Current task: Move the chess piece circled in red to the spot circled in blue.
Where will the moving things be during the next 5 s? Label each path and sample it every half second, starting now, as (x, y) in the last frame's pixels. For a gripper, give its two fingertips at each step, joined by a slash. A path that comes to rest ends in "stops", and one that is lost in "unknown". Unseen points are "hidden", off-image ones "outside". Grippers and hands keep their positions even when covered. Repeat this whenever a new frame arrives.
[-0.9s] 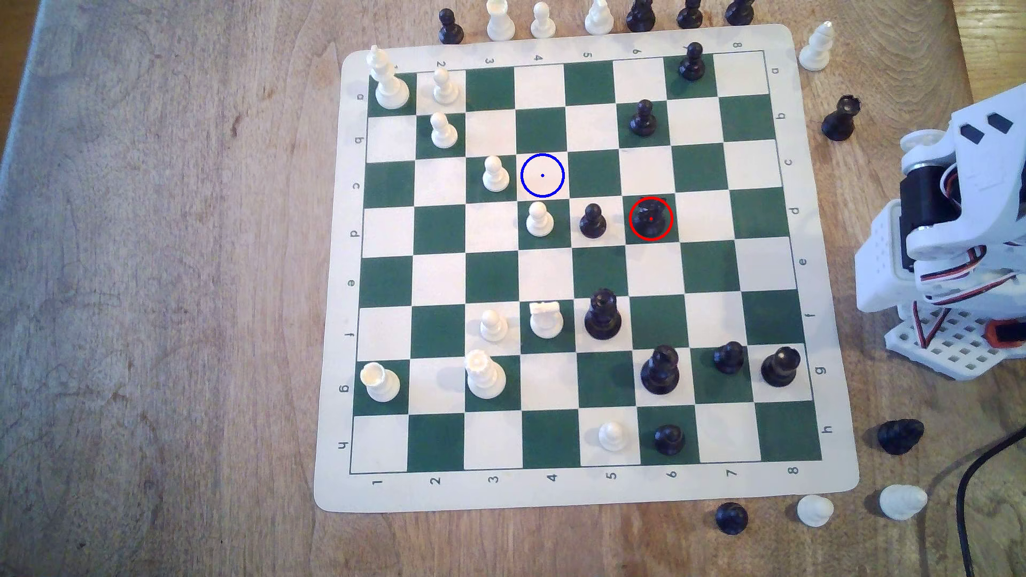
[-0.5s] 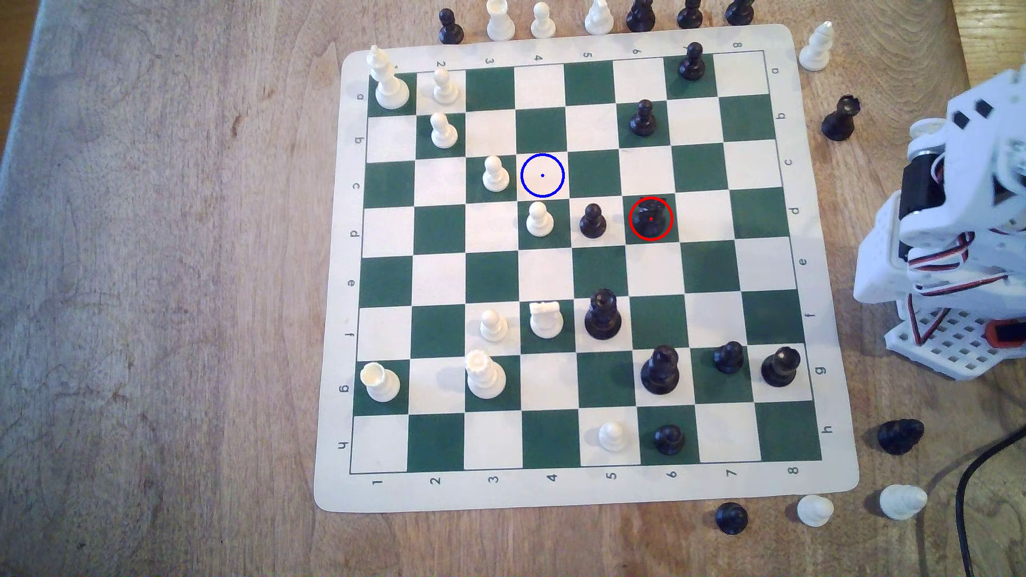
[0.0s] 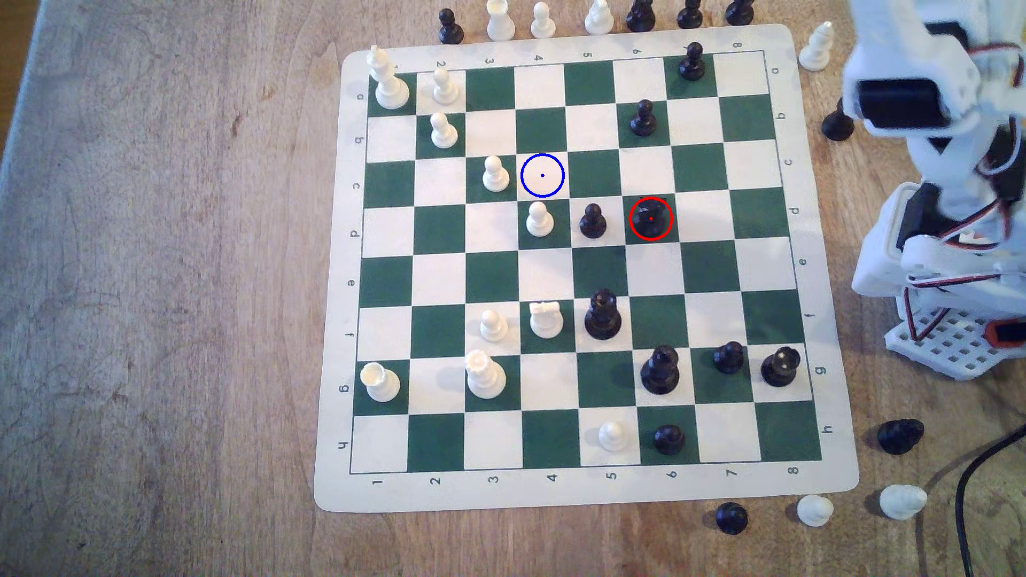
gripper: outside (671, 118)/(671, 117) (705, 193)/(704, 189) (693, 205)/(690, 191) (667, 212)/(666, 199) (667, 227)/(665, 213) (674, 233)/(671, 217) (673, 219)/(671, 201) (651, 224)/(649, 206) (643, 229)/(642, 222) (653, 228)/(653, 223)

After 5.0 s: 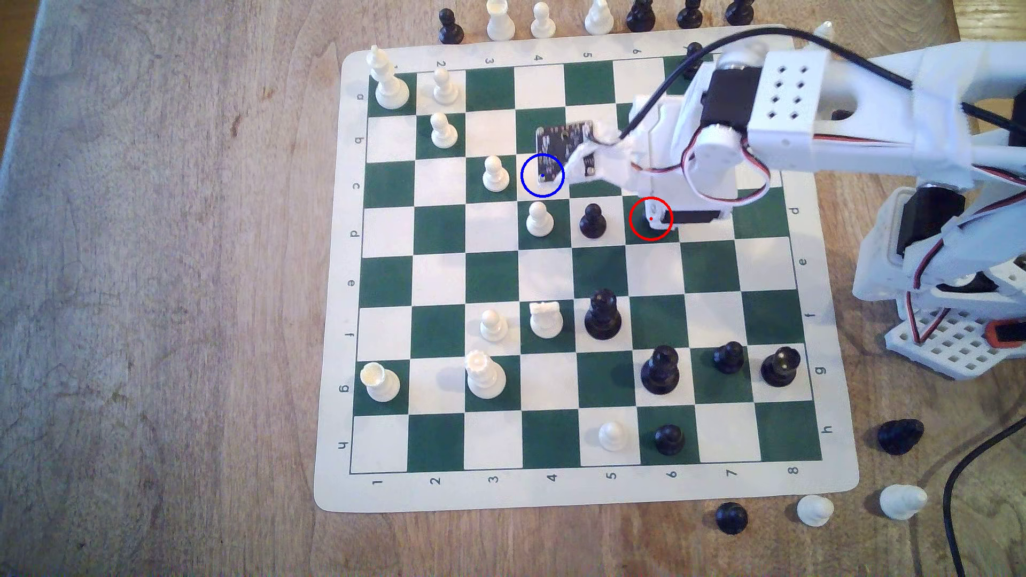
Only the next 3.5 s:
black chess piece: (652, 212) (588, 167) (547, 159) (548, 169) stops
gripper: (653, 228)/(653, 223) (588, 180)/(588, 175) (542, 169)/(543, 165) (540, 181)/(540, 177) (537, 184)/(538, 179) (543, 187)/(544, 171) (543, 187)/(544, 169) (544, 174)/(545, 153)

